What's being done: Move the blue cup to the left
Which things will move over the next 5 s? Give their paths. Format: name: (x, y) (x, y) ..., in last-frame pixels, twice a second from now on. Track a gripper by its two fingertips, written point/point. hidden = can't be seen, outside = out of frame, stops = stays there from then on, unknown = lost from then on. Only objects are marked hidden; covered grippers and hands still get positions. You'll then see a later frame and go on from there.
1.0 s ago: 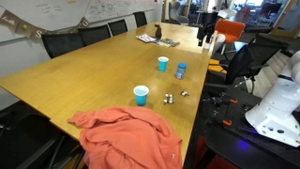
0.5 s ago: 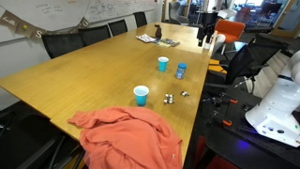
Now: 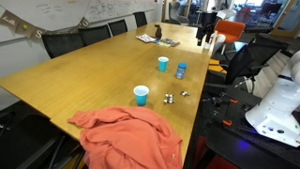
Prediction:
blue plastic cup: (163, 64) (163, 64) (163, 64) (163, 64) (163, 64) (163, 64) (163, 64) (163, 64) (163, 64) (161, 63) (157, 62)
gripper: (206, 42)/(199, 45) (202, 39)/(193, 42) (201, 39)/(191, 41) (200, 40)/(190, 42) (190, 49)/(180, 47) (177, 53)/(169, 49) (173, 56)/(165, 53) (172, 60)/(164, 57) (171, 61)/(165, 60) (167, 60)/(166, 60) (162, 59)/(161, 59)

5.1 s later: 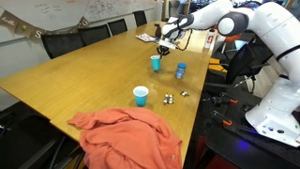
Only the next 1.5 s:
blue plastic cup: (156, 62) (153, 66) (150, 70) (147, 74)
gripper: (161, 59)/(160, 59) (154, 64)/(153, 64) (151, 67)/(149, 67) (157, 64)/(150, 63)

